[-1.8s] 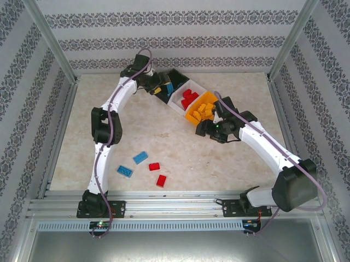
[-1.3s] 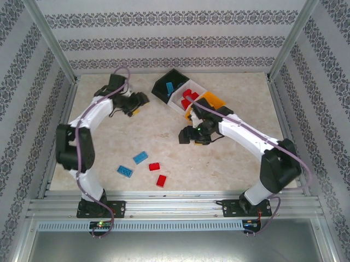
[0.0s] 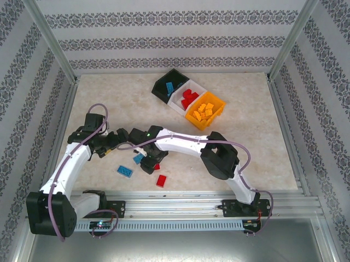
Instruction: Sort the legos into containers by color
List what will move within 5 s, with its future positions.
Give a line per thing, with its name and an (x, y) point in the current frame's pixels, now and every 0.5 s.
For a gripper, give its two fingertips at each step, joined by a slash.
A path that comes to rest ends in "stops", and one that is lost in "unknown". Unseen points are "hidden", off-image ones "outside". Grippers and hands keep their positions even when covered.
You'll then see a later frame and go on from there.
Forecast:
red lego brick: (154, 166) (159, 162) (171, 142) (189, 94) stops
robot's left gripper: (111, 149)/(127, 139) (110, 149)/(126, 139) (113, 148)/(128, 137) (122, 141)/(137, 131) (129, 145)/(147, 141) (132, 149)/(150, 147) (134, 142)/(152, 138) (129, 138)/(145, 131) (127, 144)/(143, 136) (125, 145)/(142, 138) (123, 140)/(140, 133)
robot's right gripper: (151, 169)/(159, 159) (157, 160)/(161, 157) (170, 140)/(173, 139) (188, 93)/(191, 94) (189, 89)/(194, 91) (191, 88)/(200, 92) (175, 139)/(188, 136) (168, 173)/(174, 159) (163, 191)/(165, 175) (160, 182)/(163, 172) (168, 162)/(172, 156)

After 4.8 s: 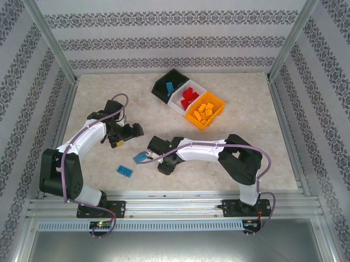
red lego brick: hidden hidden (188, 92) (186, 97) (182, 104) stops
blue lego brick: (141, 158) (141, 158) (141, 158) (141, 158) (141, 158) (140, 158) (147, 146) (161, 118) (170, 94) (175, 80) (175, 82)
robot's left gripper: (123, 143)/(140, 136) (126, 138)/(142, 131) (130, 139)/(148, 135) (129, 147)/(148, 147) (132, 152)/(148, 154) (136, 158)/(147, 161) (144, 150)/(149, 151) (160, 111)/(165, 109) (169, 89)/(172, 85) (173, 79)/(174, 74) (174, 80)/(175, 70)
robot's right gripper: (165, 170)/(168, 164) (171, 126)/(177, 124) (186, 86)/(191, 89) (187, 83)/(198, 89) (193, 87)/(204, 93) (197, 96)/(208, 101) (202, 95)/(213, 101) (212, 105)/(228, 112) (218, 122)/(235, 128) (209, 133)/(226, 139) (209, 134)/(226, 140)

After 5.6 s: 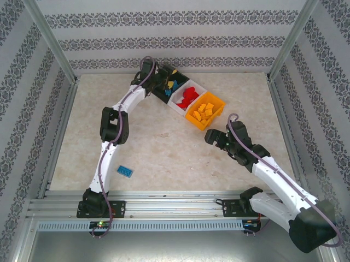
blue lego brick: (125, 171) (125, 171) (125, 171) (125, 171) (125, 171) (125, 171) (125, 171) (124, 169) (132, 152) (149, 123) (167, 87)
robot's left gripper: (171, 81)/(174, 71) (162, 85)/(165, 74) (147, 92)/(149, 81) (114, 105)/(114, 93) (91, 135)/(99, 119) (90, 138)/(100, 122) (92, 132)/(103, 116) (94, 130)/(105, 114) (94, 129)/(105, 113) (97, 129)/(107, 113) (105, 142)/(117, 127)
robot's right gripper: (209, 135)/(226, 141) (202, 136)/(219, 140) (189, 132)/(206, 135) (161, 131)/(177, 130) (128, 162)/(138, 152) (129, 176)/(137, 164) (128, 180)/(134, 165) (129, 172)/(133, 164) (137, 163)/(141, 157) (153, 129)/(158, 125) (169, 93)/(175, 92)

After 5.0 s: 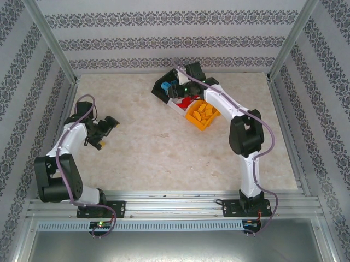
robot's left gripper: (105, 142)/(117, 127) (105, 144)/(117, 128) (105, 145)/(117, 130) (106, 145)/(118, 129) (106, 140)/(117, 125) (106, 136)/(117, 121) (96, 133)/(111, 120) (89, 134)/(107, 125) (90, 135)/(108, 130) (104, 128)/(122, 128) (102, 124)/(120, 123)
robot's right gripper: (169, 93)/(175, 93) (174, 81)/(181, 81) (175, 80)/(183, 81) (176, 84)/(185, 85) (183, 86)/(192, 88) (204, 93)/(215, 95) (223, 115)/(238, 117) (227, 117)/(242, 118) stops

